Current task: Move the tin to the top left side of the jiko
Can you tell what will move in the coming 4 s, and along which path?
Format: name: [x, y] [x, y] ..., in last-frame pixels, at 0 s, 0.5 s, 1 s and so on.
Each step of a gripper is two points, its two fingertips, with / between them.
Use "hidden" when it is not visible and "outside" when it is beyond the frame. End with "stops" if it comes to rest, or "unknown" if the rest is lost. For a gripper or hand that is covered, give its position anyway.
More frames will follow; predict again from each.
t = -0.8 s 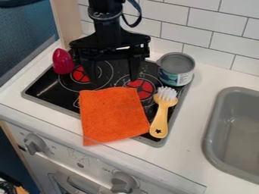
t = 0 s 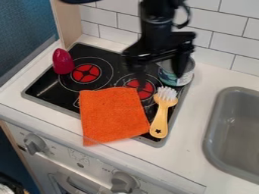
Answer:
tin can with blue-green label: [176, 69] [175, 69] [175, 69] [174, 68] [154, 69] [128, 69] [103, 63] [88, 58] [80, 54]
red egg-shaped toy: [63, 62] [63, 62] [63, 62] [63, 62] [63, 62] [63, 62] [62, 61] [58, 60] [56, 60]
black robot gripper: [141, 88]/[179, 77] [158, 86]/[185, 74] [174, 84]/[191, 71] [191, 83]/[197, 68] [171, 83]/[177, 68] [142, 83]/[149, 68] [118, 77]/[124, 63] [103, 70]/[109, 57] [93, 66]/[100, 53]

